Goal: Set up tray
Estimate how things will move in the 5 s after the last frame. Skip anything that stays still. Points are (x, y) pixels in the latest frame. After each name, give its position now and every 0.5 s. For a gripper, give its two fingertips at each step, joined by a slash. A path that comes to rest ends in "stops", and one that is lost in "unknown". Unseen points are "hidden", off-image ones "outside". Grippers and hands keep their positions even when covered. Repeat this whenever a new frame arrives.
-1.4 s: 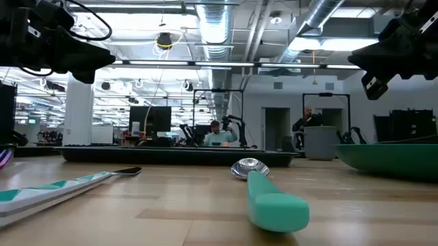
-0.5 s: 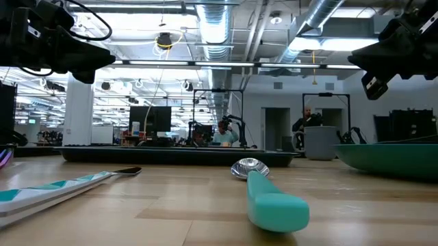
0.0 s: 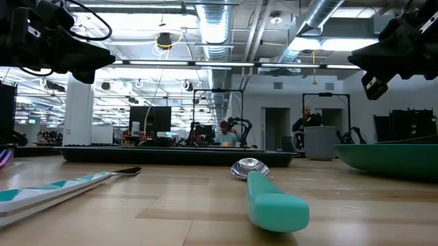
robot's left gripper: (114, 59)/(110, 55) (114, 59)/(110, 55) (113, 59)/(109, 54) (115, 63)/(114, 53) (119, 67)/(120, 58) stops
robot's right gripper: (352, 57)/(349, 61) (352, 57)/(349, 61) (352, 56)/(349, 61) (340, 54)/(339, 58) (336, 59)/(336, 64) (329, 15)/(329, 19) (289, 43)/(292, 43) (310, 89)/(312, 88) (315, 116)/(317, 116) (308, 116)/(313, 114) (309, 121)/(314, 119)

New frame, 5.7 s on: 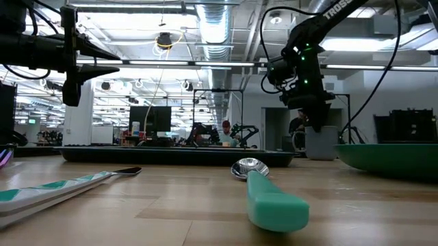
gray mug: (320, 143) (322, 135) (273, 112) (257, 128) (254, 140) (249, 141) stops
robot's right gripper: (318, 132)/(320, 131) (315, 123)/(315, 123) (265, 94)/(265, 94) (248, 112)/(249, 112) (247, 129)/(247, 129) (241, 128)/(242, 128) (242, 125)/(245, 125) (243, 87)/(246, 89) (251, 25)/(255, 29) (332, 51)/(340, 53) (337, 102)/(348, 103)

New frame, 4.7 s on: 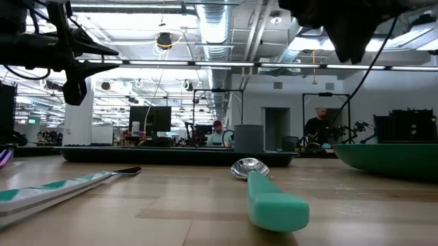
green plate: (408, 161) (408, 161) (408, 161) (408, 161) (408, 161) (408, 161) (407, 149) (382, 115) (305, 91) (238, 95) (218, 115)
robot's left gripper: (119, 65)/(118, 56) (118, 65)/(118, 56) (115, 63)/(114, 53) (95, 74)/(90, 64) (86, 91)/(80, 82) (87, 90)/(81, 81) (87, 90)/(81, 80) (90, 91)/(85, 82) (92, 92)/(87, 83) (99, 94)/(96, 86) (100, 95)/(99, 87)
robot's right gripper: (347, 63)/(357, 65) (340, 127)/(351, 127) (357, 143)/(367, 140) (362, 143)/(372, 140) (355, 144)/(365, 142) (368, 161)/(377, 159) (374, 156)/(375, 156) (356, 104)/(356, 104) (285, 70)/(285, 70) (260, 75)/(260, 75) (243, 109)/(243, 109)

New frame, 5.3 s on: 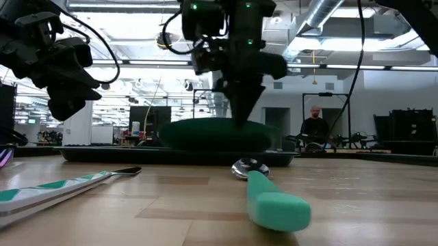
green plate: (218, 135) (226, 137) (226, 142) (225, 148) stops
robot's left gripper: (100, 96)/(98, 87) (100, 97)/(98, 88) (99, 97)/(98, 88) (99, 98)/(97, 89) (88, 85)/(83, 75) (53, 61)/(40, 48) (43, 61)/(28, 48) (50, 63)/(36, 51) (48, 65)/(34, 52) stops
robot's right gripper: (240, 128)/(239, 128) (241, 131)/(240, 132) (240, 128)/(238, 129) (254, 43)/(258, 48) outside outside outside outside outside outside outside

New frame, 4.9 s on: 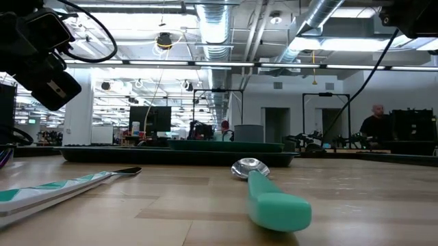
dark gray bowl: hidden (431, 85) (286, 94) (263, 101) (250, 100) (242, 110) (234, 121) (229, 128) (228, 130) stops
robot's left gripper: (48, 68)/(35, 55) (63, 72)/(52, 60) (92, 83)/(87, 74) (92, 107)/(91, 100) (107, 107)/(109, 101) (115, 97)/(117, 92) (115, 98)/(117, 92) (115, 97)/(116, 91) (115, 97)/(116, 91) (102, 80)/(97, 71) (71, 67)/(68, 61)
robot's right gripper: outside outside (268, 73)/(268, 73) (258, 81)/(258, 81) (255, 83)/(255, 83) (250, 105)/(250, 105) (243, 117)/(243, 117) (241, 116)/(240, 117) (232, 88)/(231, 89) (244, 23)/(246, 27) (278, 34)/(282, 41)

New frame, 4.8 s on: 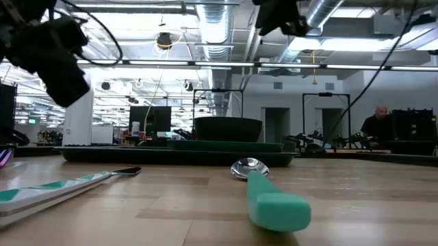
robot's left gripper: (81, 71)/(75, 62) (16, 96)/(13, 91) outside outside outside outside outside outside outside outside outside
robot's right gripper: (259, 28)/(262, 34) (331, 64)/(335, 70) (381, 75)/(382, 80) (371, 66)/(371, 73) outside/(304, 10) (307, 14)/(305, 22) stops

